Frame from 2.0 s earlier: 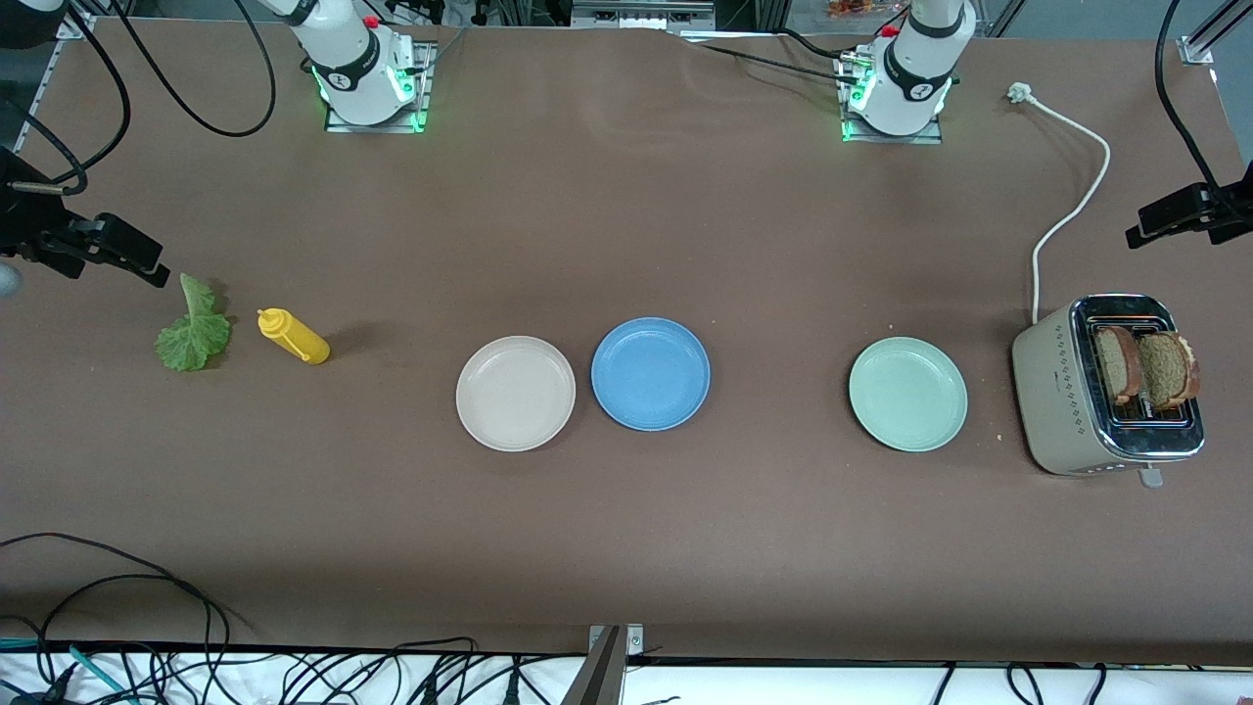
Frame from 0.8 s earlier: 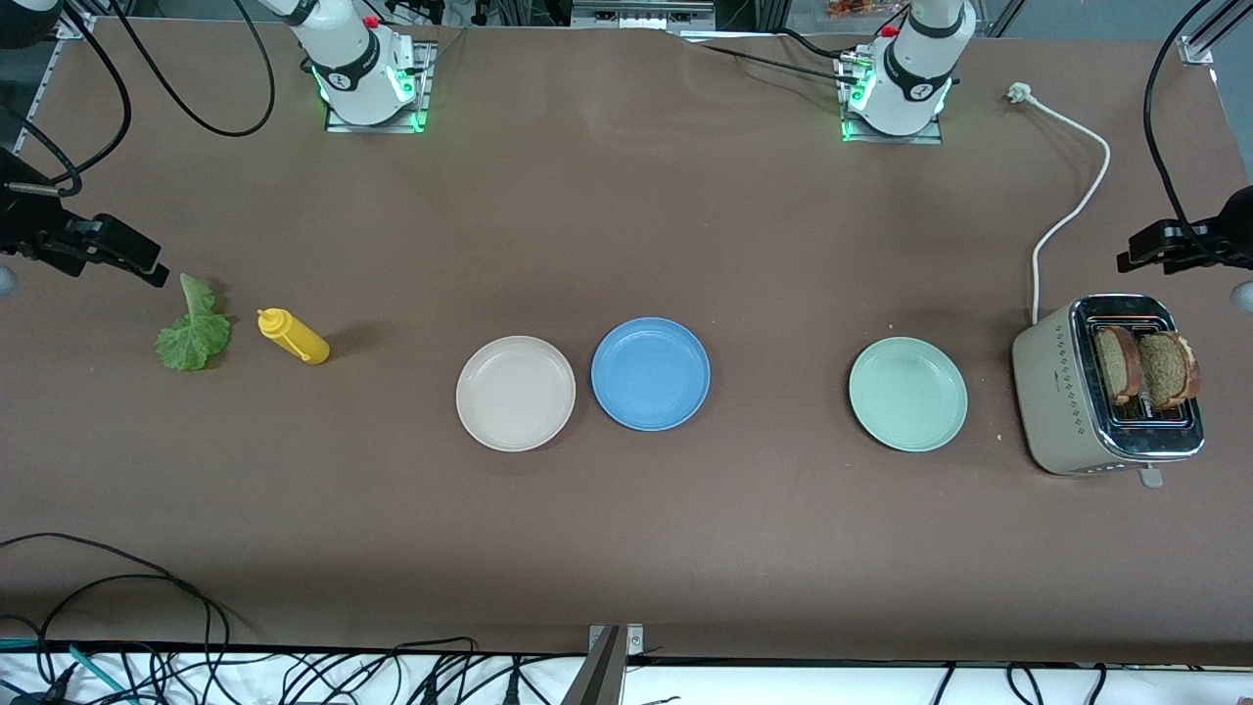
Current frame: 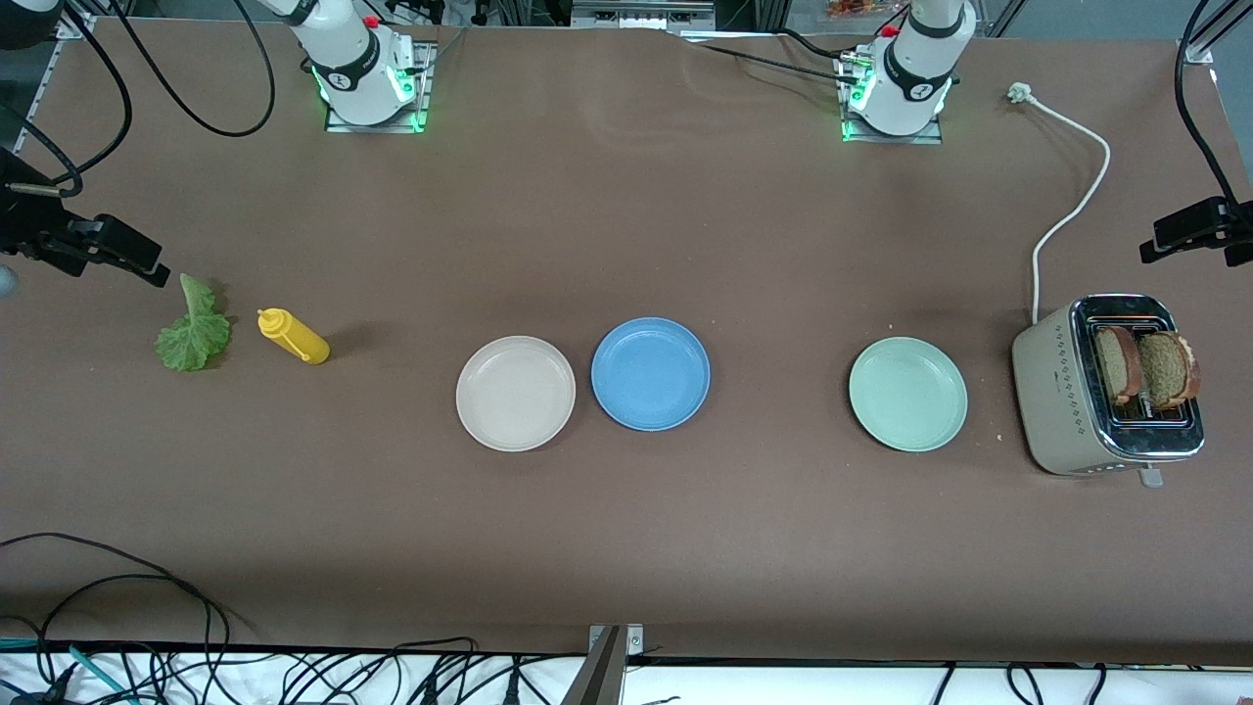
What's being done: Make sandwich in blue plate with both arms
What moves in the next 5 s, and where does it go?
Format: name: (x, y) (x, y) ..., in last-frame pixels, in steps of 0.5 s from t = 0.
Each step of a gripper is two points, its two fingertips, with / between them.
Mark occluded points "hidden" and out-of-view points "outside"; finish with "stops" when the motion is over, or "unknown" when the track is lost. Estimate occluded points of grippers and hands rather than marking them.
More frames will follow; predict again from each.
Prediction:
robot's left gripper: (1144, 254)/(1224, 257) (1163, 246)/(1245, 248) (1161, 236)/(1244, 239) (1181, 232)/outside (1181, 232)/outside (1181, 231)/outside (1181, 232)/outside (1179, 233)/outside (1179, 234)/outside (1157, 250)/(1238, 245) (1161, 250)/(1242, 244)
robot's right gripper: (84, 270)/(161, 280) (86, 269)/(163, 279) (100, 261)/(170, 270) (104, 261)/(175, 269) stops

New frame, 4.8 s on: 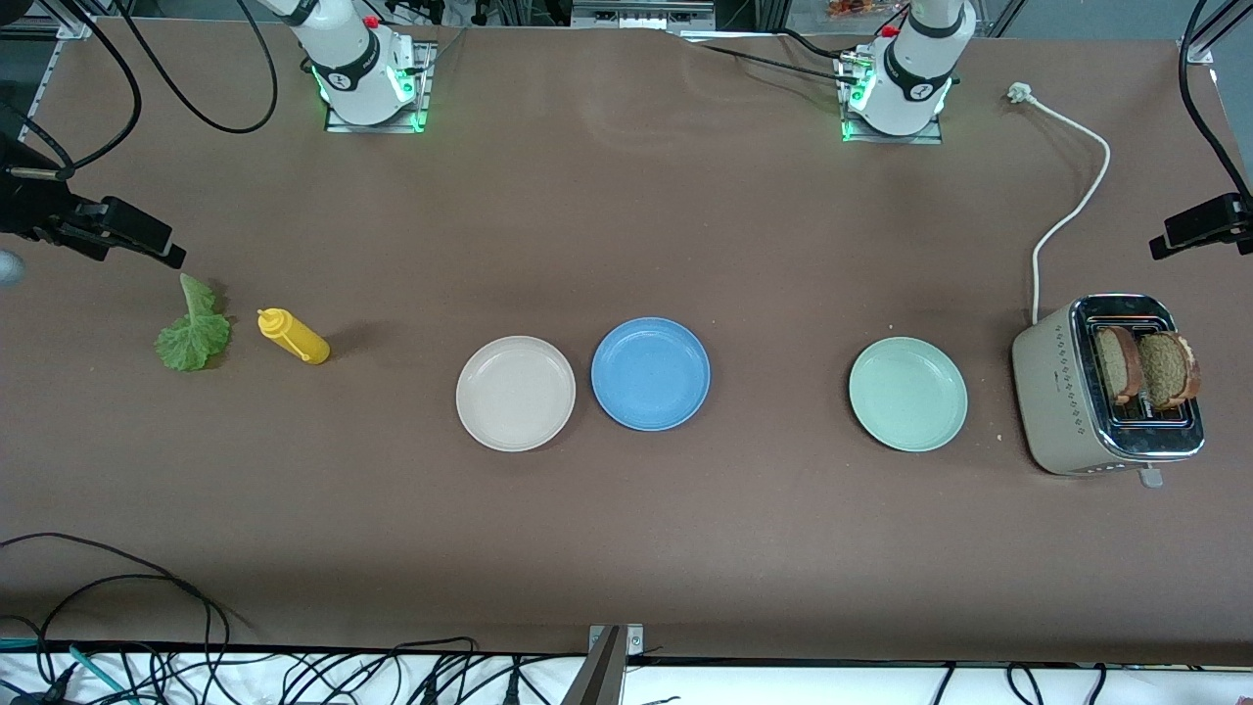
bread slice: (1110, 368) (1110, 368) (1110, 368) (1110, 368) (1110, 368) (1110, 368) (1110, 368) (1110, 368) (1115, 363) (1133, 335) (1149, 282)
robot's left gripper: (1155, 250)/(1236, 245) (1190, 248)/outside outside (1212, 313)/outside (1128, 324)/(1197, 310) (1113, 342)/(1177, 328) (1106, 364)/(1165, 349) (1113, 365)/(1136, 358) (1124, 363)/(1132, 360) (1154, 327)/(1160, 325) (1180, 264)/(1186, 261)

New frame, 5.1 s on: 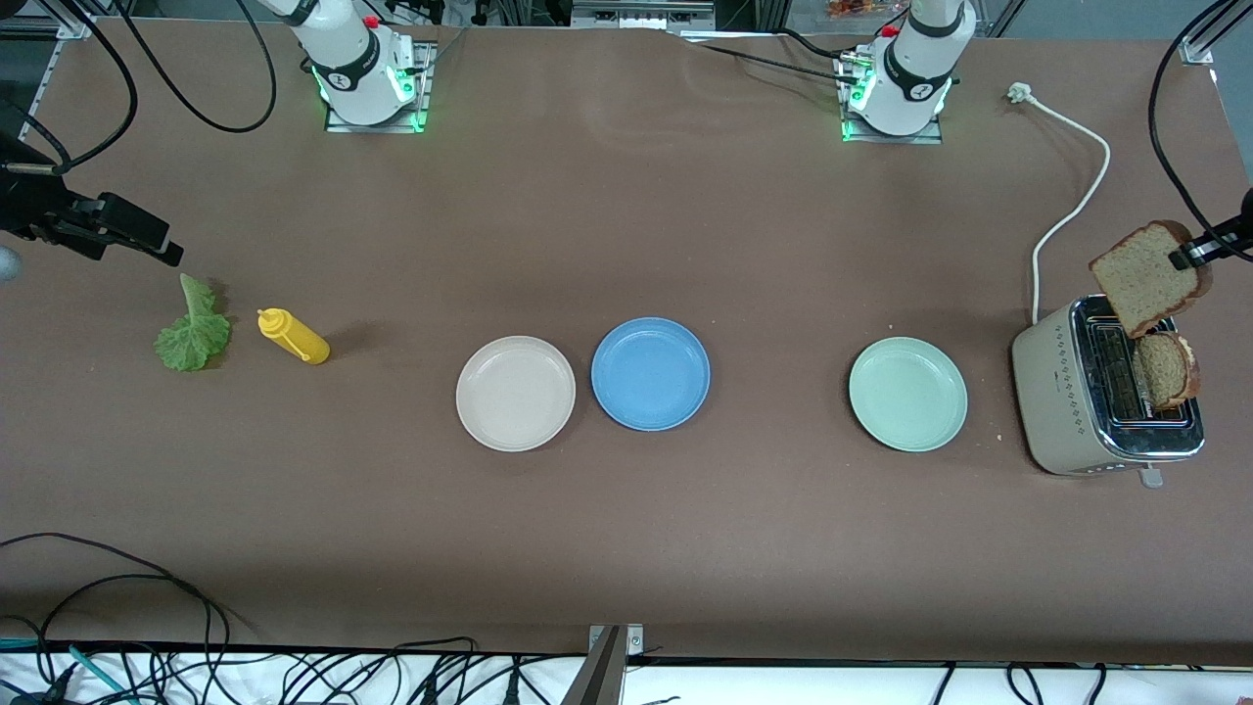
bread slice: (1149, 276) (1065, 286) (954, 293) (907, 328) (859, 364) (761, 372) (741, 369) (772, 368) (817, 367) (861, 366) (878, 366)
robot's left gripper: (1175, 261)/(1181, 259) (1088, 272)/(1093, 269) (972, 278)/(975, 274) (937, 333)/(939, 328) (905, 360)/(905, 355) (770, 367)/(769, 361) (744, 357)/(742, 352) (785, 365)/(784, 360) (860, 364)/(860, 358) (860, 364)/(860, 358) (898, 361)/(899, 356)

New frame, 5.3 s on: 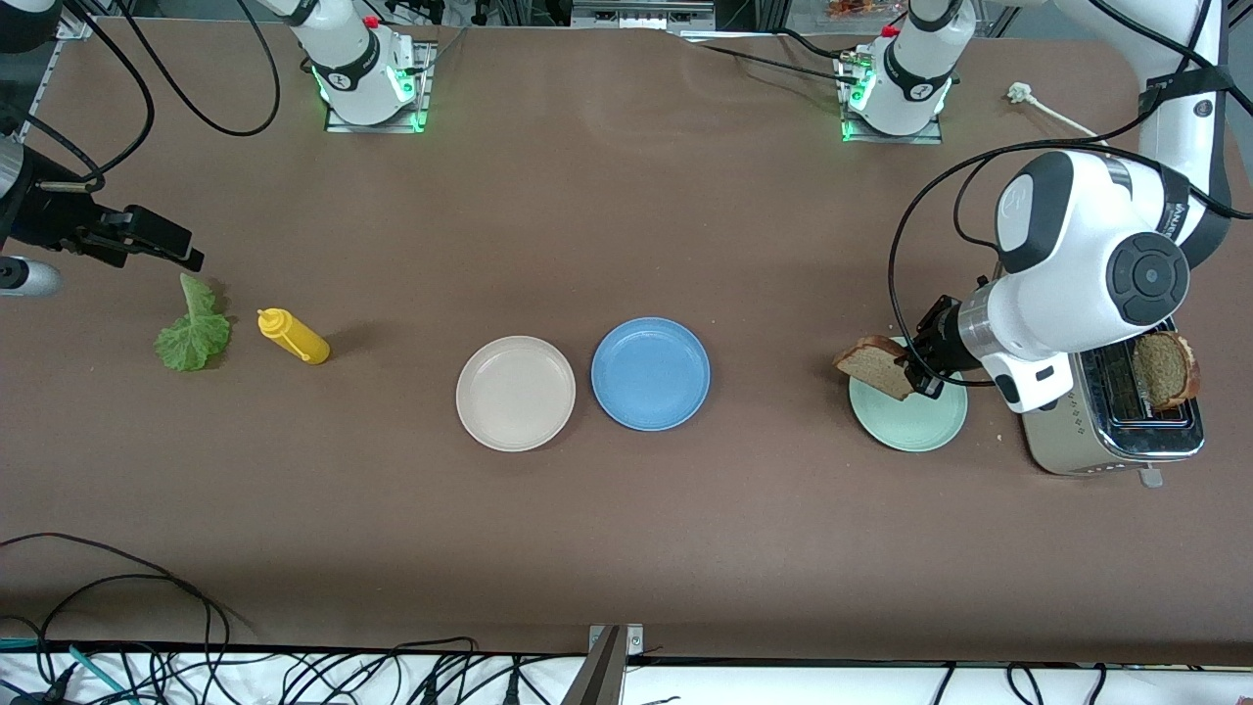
bread slice: (877, 366) (796, 349) (806, 349) (817, 333) (816, 318) (770, 315) (697, 324) (623, 333) (623, 358) (628, 372) (637, 382)
robot's left gripper: (897, 361)/(899, 356) (810, 338)/(814, 334) (818, 341)/(822, 337) (832, 327)/(836, 324) (823, 305)/(829, 304) (763, 289)/(768, 289) (675, 298)/(680, 297) (620, 321)/(625, 320) (635, 353)/(640, 352) (636, 364)/(640, 363) (661, 385)/(669, 383)

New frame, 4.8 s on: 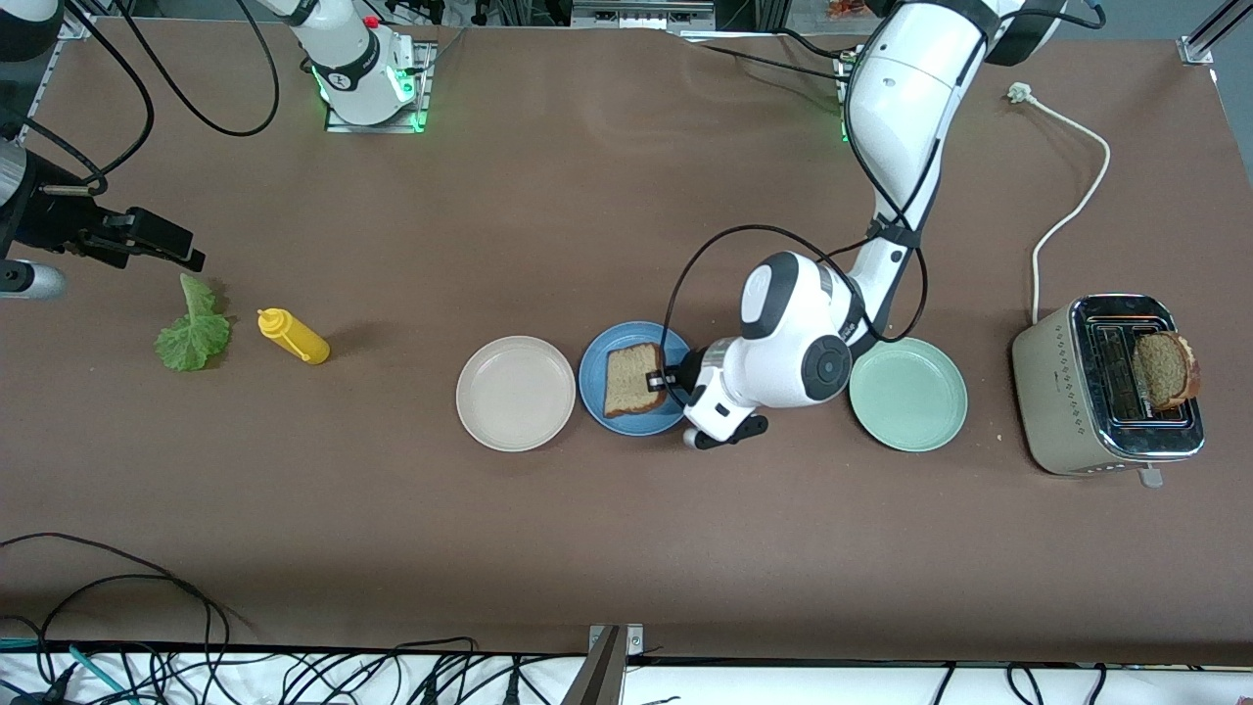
robot's left gripper: (651, 376)/(656, 376) (659, 394)/(685, 388) (662, 408)/(705, 395) (679, 418)/(721, 404) (798, 411)/(849, 406) (876, 389)/(934, 392) (986, 341)/(1059, 345) (1037, 252)/(1118, 254) (1066, 224)/(1149, 223) (1062, 223)/(1145, 223) (1056, 231)/(1137, 230)
robot's right gripper: (127, 261)/(198, 264) (127, 261)/(198, 264) (127, 261)/(198, 264) (127, 261)/(198, 264) (129, 268)/(201, 266) (117, 292)/(192, 279) (99, 309)/(167, 290) (122, 305)/(182, 289) (139, 310)/(192, 294) (144, 315)/(194, 300) (158, 321)/(205, 308)

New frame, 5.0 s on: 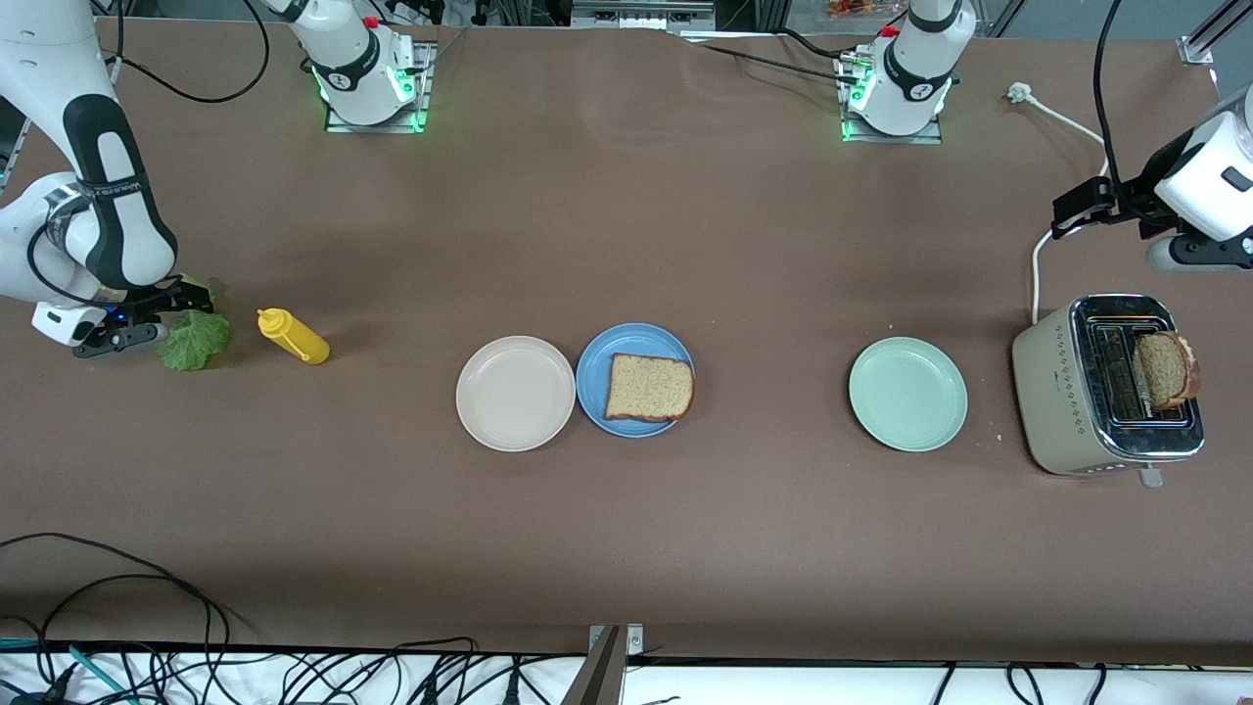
green lettuce leaf: (194, 327) (192, 333) (180, 326) (164, 314) (147, 303) (153, 293) (258, 292) (372, 295) (500, 304) (594, 340) (629, 366)
robot's right gripper: (157, 321)/(205, 308) (183, 318)/(197, 314) (189, 317)/(193, 316) (174, 311)/(177, 310) (143, 292)/(146, 291) (143, 267)/(147, 266) (247, 269)/(251, 269) (372, 272)/(376, 272) (508, 279)/(512, 279) (613, 322)/(617, 323) (655, 350)/(659, 351)

